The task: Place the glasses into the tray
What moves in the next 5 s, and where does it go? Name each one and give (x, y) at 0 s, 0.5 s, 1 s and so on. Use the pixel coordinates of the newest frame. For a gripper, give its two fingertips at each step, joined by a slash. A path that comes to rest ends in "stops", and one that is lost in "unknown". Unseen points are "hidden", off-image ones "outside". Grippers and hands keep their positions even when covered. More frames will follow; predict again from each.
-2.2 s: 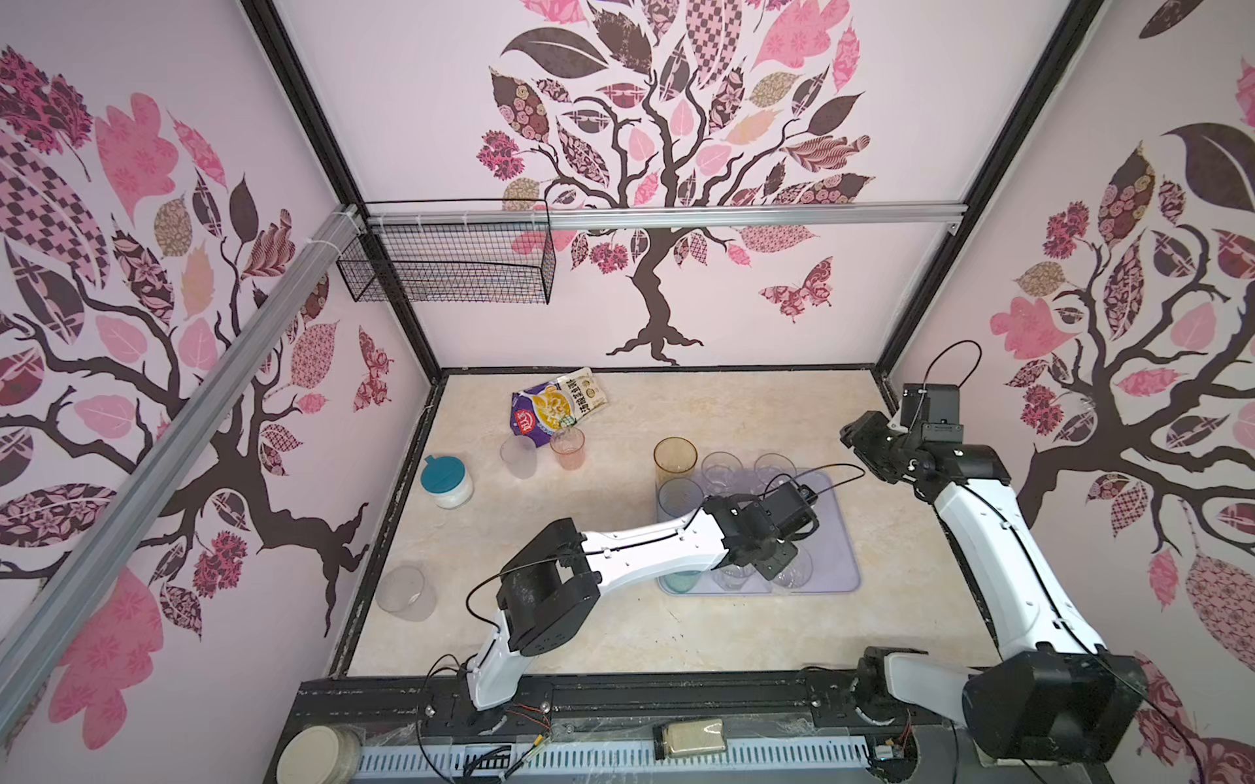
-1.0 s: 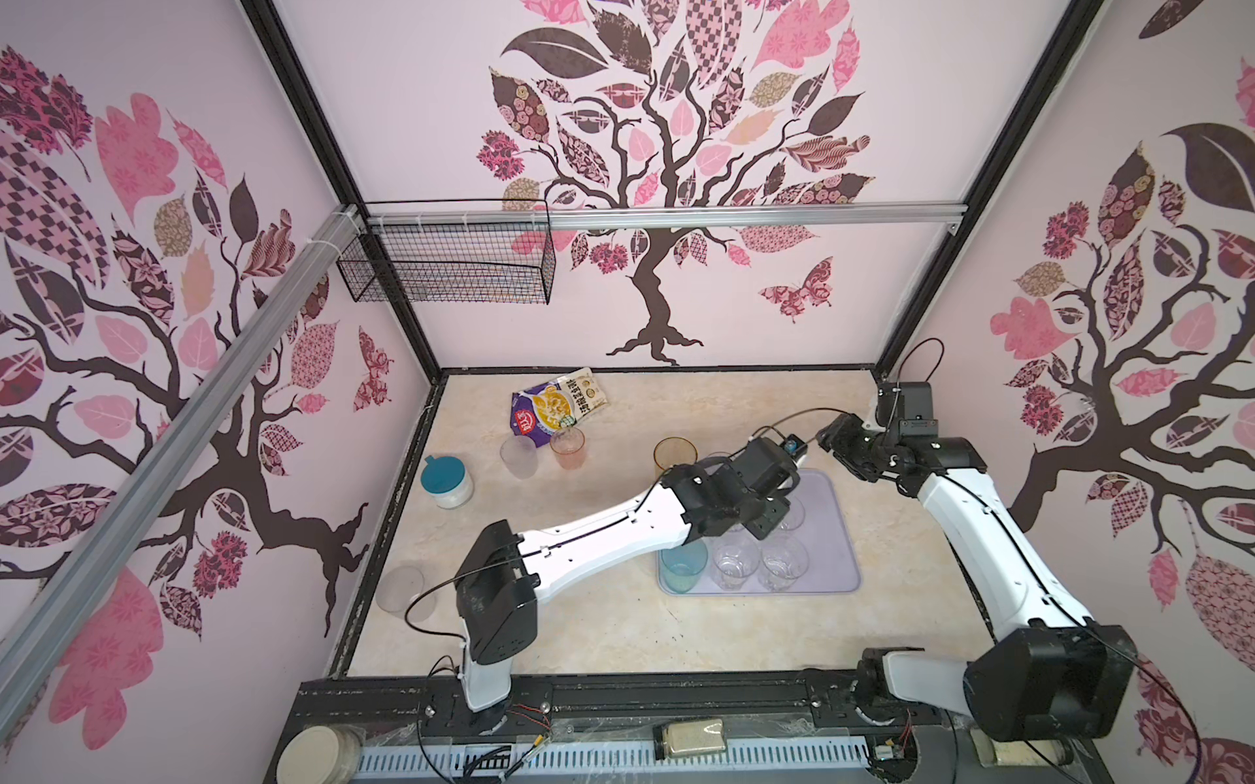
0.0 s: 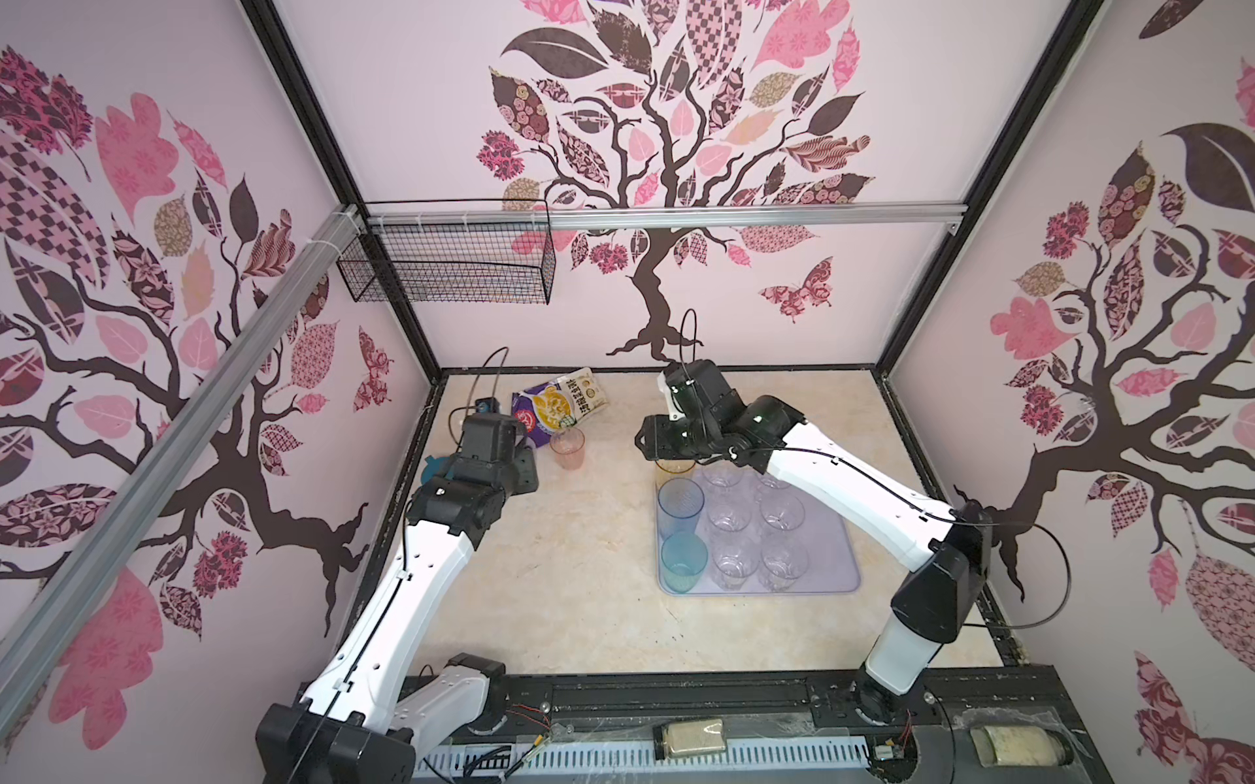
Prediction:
tall frosted glass: hidden hidden hidden hidden hidden hidden (450, 559) (512, 528) (561, 521) (579, 524) (584, 524)
robot's left gripper: (498, 464)/(528, 459) (418, 530)/(451, 502) (413, 560)/(441, 530) (412, 573)/(433, 540) (418, 571)/(427, 552) (429, 559)/(431, 556) (456, 546)/(457, 544) (529, 503)/(530, 502) (573, 502)/(575, 501) (595, 523)/(596, 522) (600, 518)/(601, 518)
robot's right gripper: (636, 440)/(661, 441) (619, 459)/(644, 458) (613, 466)/(638, 464) (614, 471)/(639, 469) (618, 475)/(643, 473) (620, 478)/(645, 475) (621, 477)/(646, 474) (630, 470)/(656, 467) (652, 462)/(679, 459) (655, 473)/(681, 470) (654, 474)/(680, 472)

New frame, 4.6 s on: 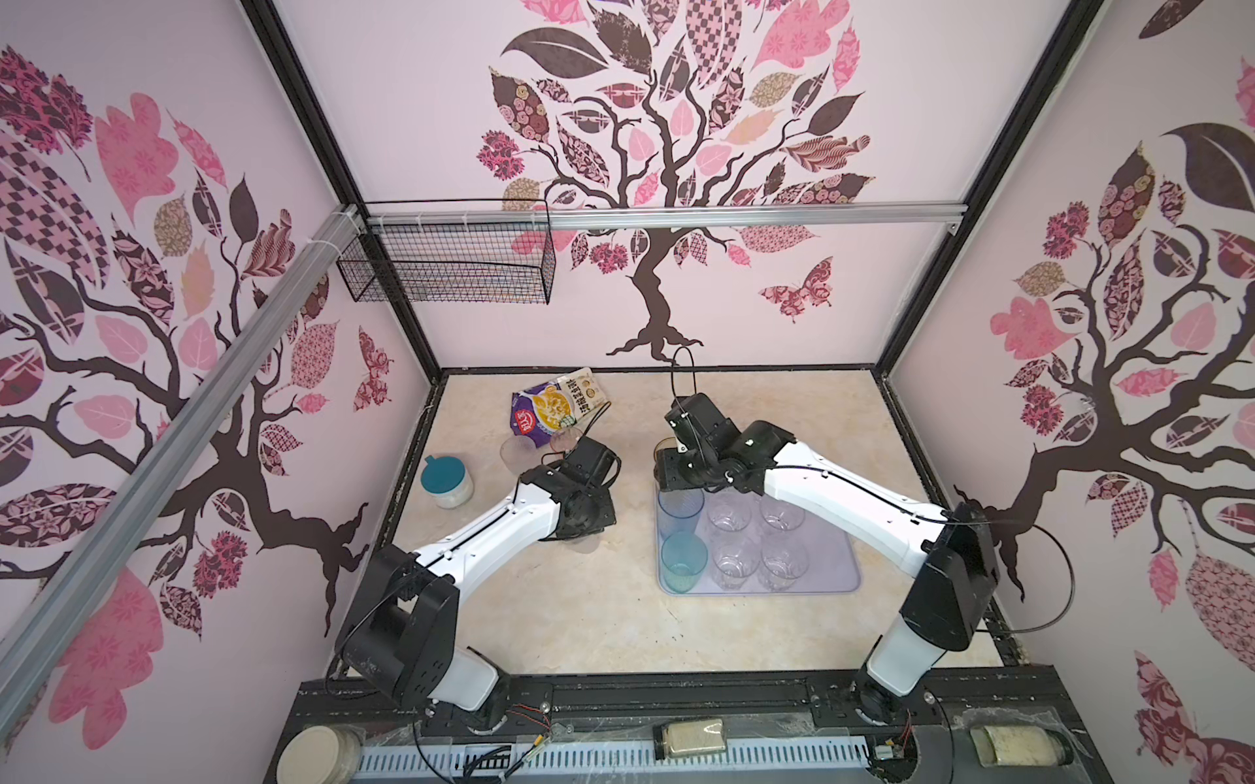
tall frosted glass: (582, 525) (584, 523) (584, 519) (584, 519) (582, 517) (582, 518) (582, 519) (613, 484) (659, 431) (727, 404) (836, 449)
robot's left gripper: (595, 522)/(597, 521) (600, 517)/(602, 517) (601, 513)/(606, 512) (596, 518)/(610, 516) (584, 490)/(604, 488) (489, 493)/(515, 479) (499, 516)/(521, 499) (503, 517)/(524, 500) (495, 475)/(519, 459) (587, 436)/(618, 439) (590, 453)/(619, 457)
robot's right gripper: (654, 474)/(681, 471) (653, 474)/(680, 472) (655, 482)/(681, 479) (655, 482)/(681, 480) (643, 470)/(670, 468) (582, 483)/(610, 474) (586, 511)/(607, 501) (592, 510)/(595, 508) (591, 477)/(593, 476) (781, 394)/(784, 395) (856, 456)/(857, 457)

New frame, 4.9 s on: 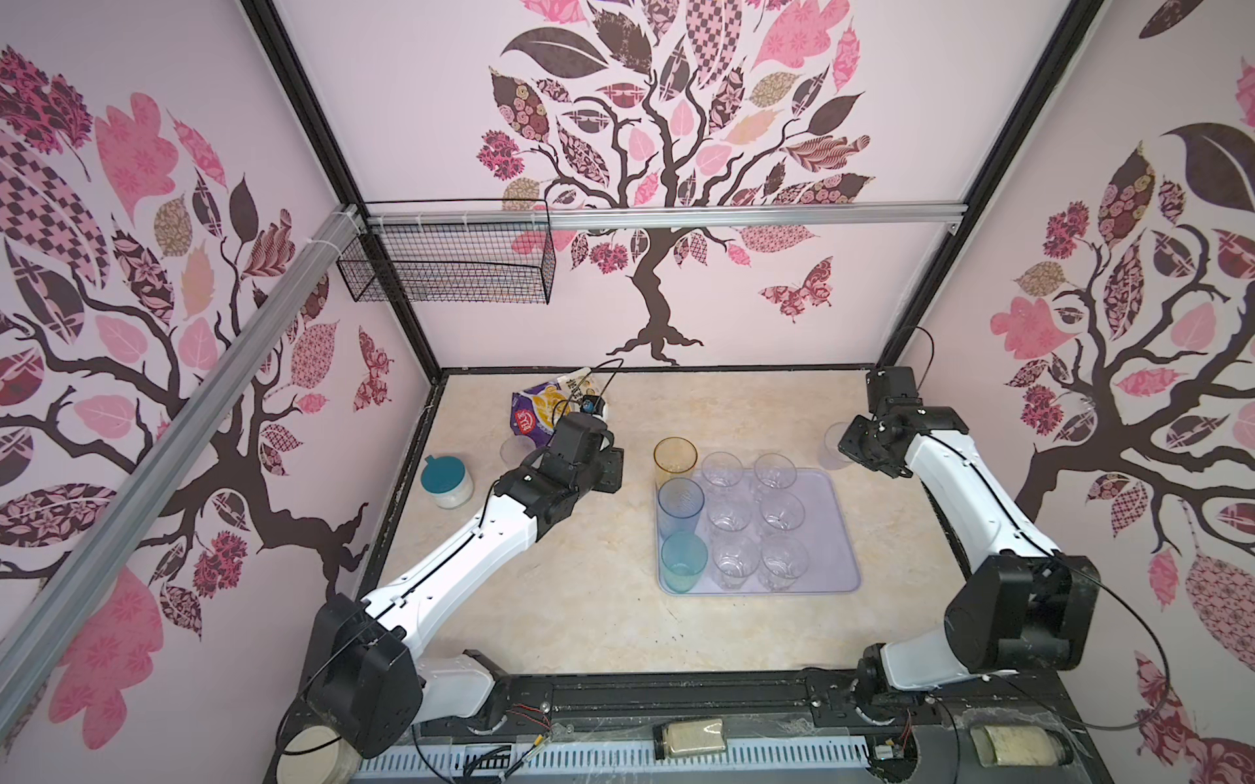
tall frosted glass: (839, 445) (814, 472) (815, 472) (818, 472) (818, 472) (820, 471) (820, 470) hidden hidden hidden (820, 470)
frosted glass: (518, 455) (518, 455) (518, 455) (518, 455) (518, 455) hidden (518, 455) (518, 455) (529, 453) (611, 442) (694, 430)
robot's left gripper: (592, 452)/(621, 457) (579, 454)/(609, 458) (579, 455)/(609, 459) (577, 458)/(606, 461) (571, 460)/(601, 463) (535, 461)/(564, 456) (489, 473)/(509, 459) (491, 466)/(508, 455) (499, 461)/(506, 457) (492, 444)/(493, 443) (617, 403)/(618, 403)
robot's right gripper: (860, 453)/(862, 454) (836, 477)/(838, 478) (838, 479)/(840, 480) (835, 473)/(841, 476) (827, 473)/(844, 480) (772, 431)/(796, 438) (711, 445)/(736, 447) (719, 447)/(745, 447) (718, 449)/(745, 449) (720, 449)/(746, 450) (798, 436)/(817, 450)

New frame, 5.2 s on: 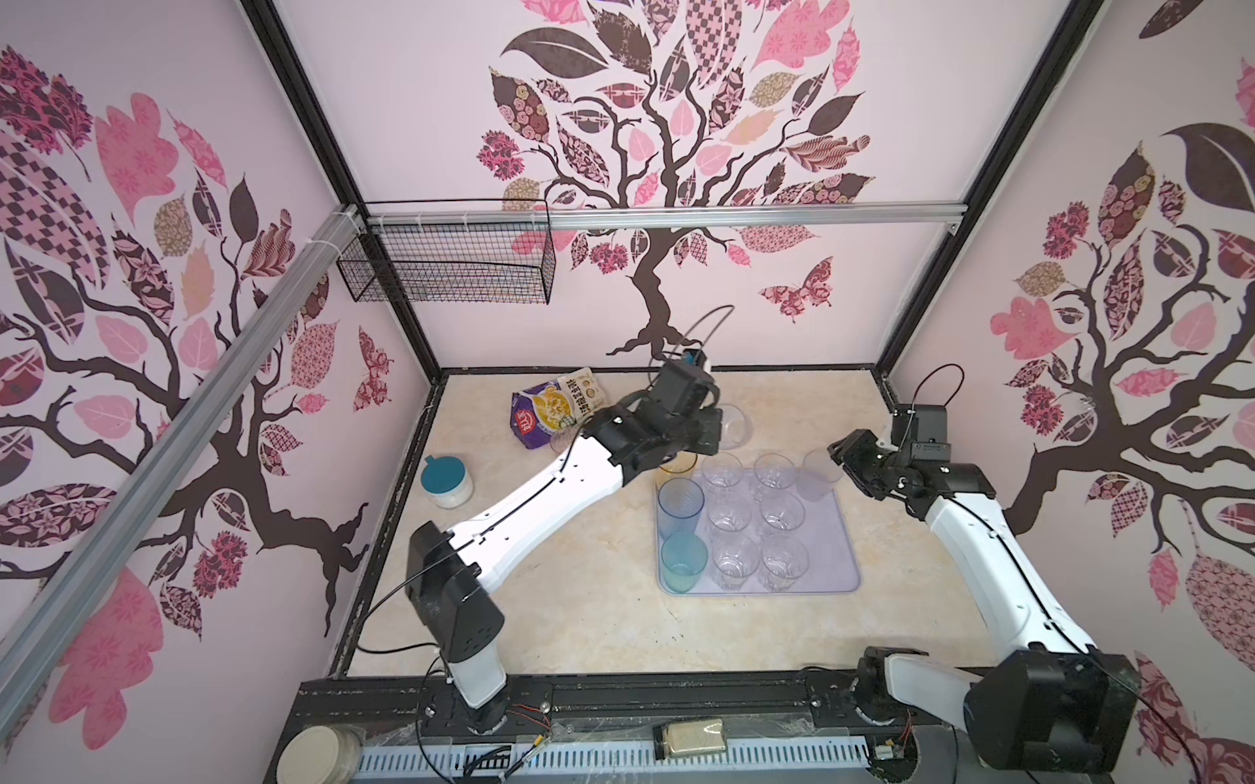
frosted glass: (728, 425) (746, 445) (744, 443) (730, 437) (737, 444) (744, 450) (743, 453) (780, 461) (870, 489) (838, 514) (827, 517)
robot's left gripper: (705, 419)/(706, 420) (711, 428)/(713, 429) (740, 443)/(741, 444) (719, 436)/(720, 436) (725, 445)/(726, 445) (729, 444)/(735, 445) (718, 429)/(744, 435) (660, 405)/(692, 412) (568, 441)/(596, 437) stops
robot's right gripper: (828, 447)/(845, 465) (826, 452)/(844, 471) (833, 426)/(852, 445) (765, 443)/(788, 454) (744, 447)/(767, 454) (762, 450)/(769, 451) (761, 449)/(764, 449) (767, 442)/(770, 442) (881, 504)/(883, 507) (850, 533)/(852, 536) (843, 535)/(846, 538)

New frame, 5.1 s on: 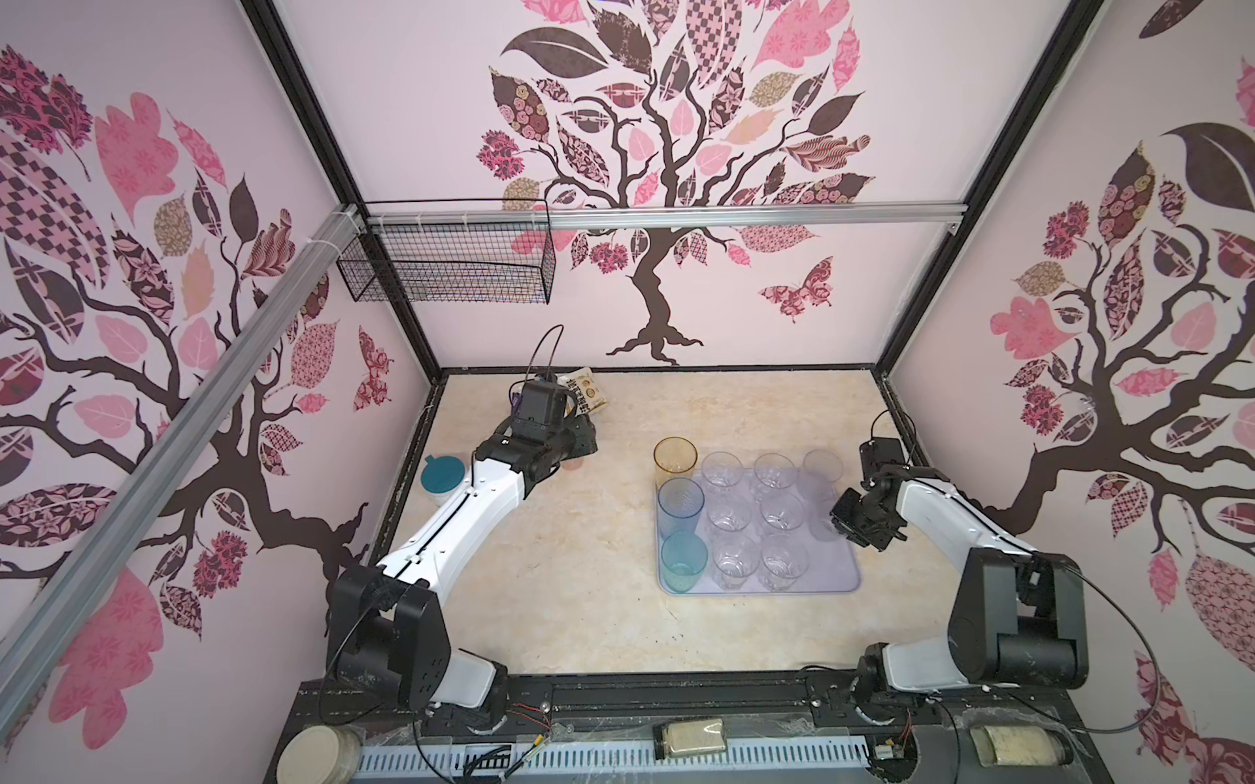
pink glass: (569, 449) (569, 449) (569, 449) (569, 449) (569, 449) (569, 449) (575, 449) (593, 472) (599, 508) (592, 531) (591, 532)
robot's left gripper: (566, 435)/(593, 429) (565, 438)/(591, 431) (562, 440)/(589, 433) (551, 444)/(578, 437) (530, 444)/(551, 436) (539, 454)/(558, 448) (556, 448)/(557, 448) (562, 447)/(563, 447) (577, 516)/(578, 516) (570, 529)/(573, 529) (539, 514)/(550, 511)
robot's right gripper: (839, 531)/(847, 536) (837, 517)/(848, 524) (836, 505)/(851, 516) (813, 456)/(834, 467) (770, 455)/(791, 464) (765, 460)/(786, 468) (765, 458)/(786, 466) (753, 452)/(774, 459) (638, 485)/(661, 483) (617, 514)/(638, 510) (597, 517)/(618, 512)

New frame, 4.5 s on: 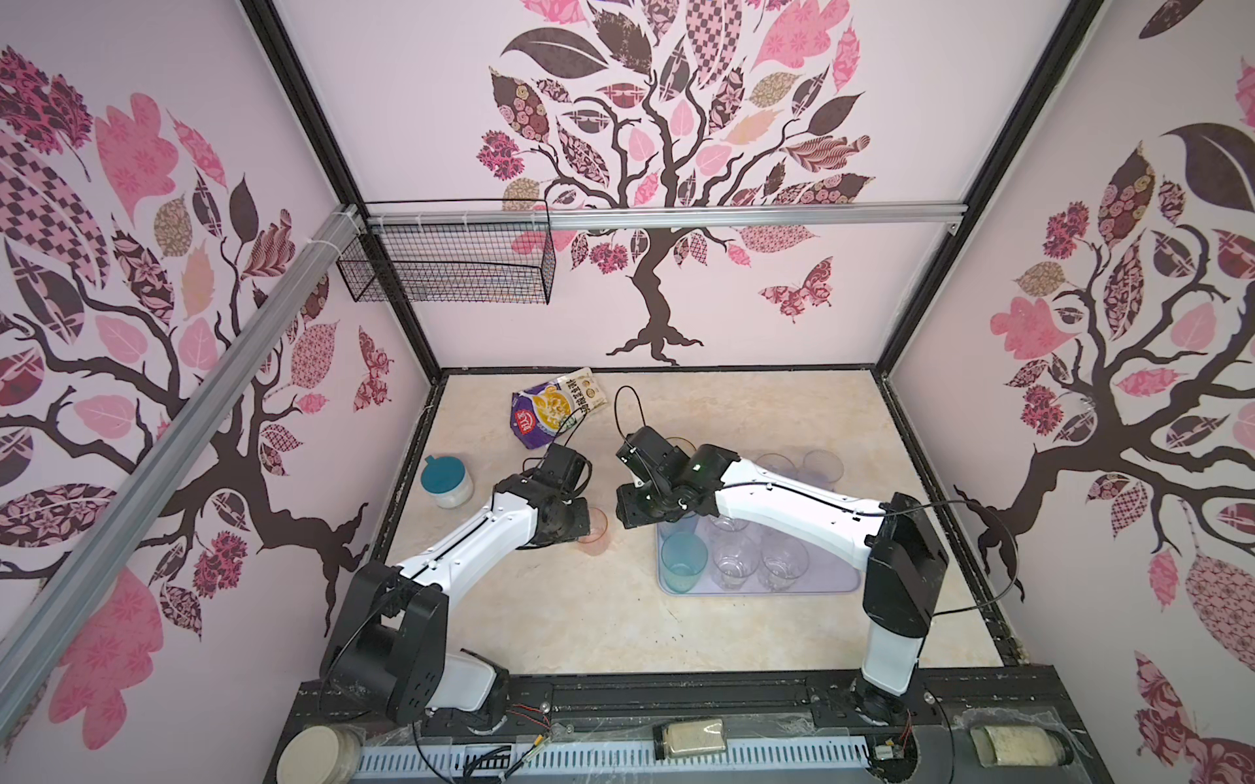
pink glass: (592, 531) (591, 532) (587, 525) (578, 506) (709, 504) (839, 502) (843, 559) (829, 551) stops
robot's left gripper: (570, 529)/(573, 529) (539, 514)/(550, 511) (519, 503)/(532, 499) (510, 483)/(525, 479) (562, 444)/(580, 446) (612, 455)/(630, 461) (606, 456)/(624, 462) (597, 457)/(616, 463) (596, 458)/(616, 464) (593, 459)/(614, 465) (525, 437)/(561, 434)
robot's right gripper: (617, 514)/(638, 510) (597, 517)/(618, 512) (597, 530)/(611, 526) (593, 501)/(595, 501) (706, 445)/(708, 445) (857, 511)/(859, 511) (861, 570)/(864, 571) (847, 563)/(849, 564) (837, 562)/(849, 569) (844, 498)/(869, 512) (850, 442)/(889, 460)

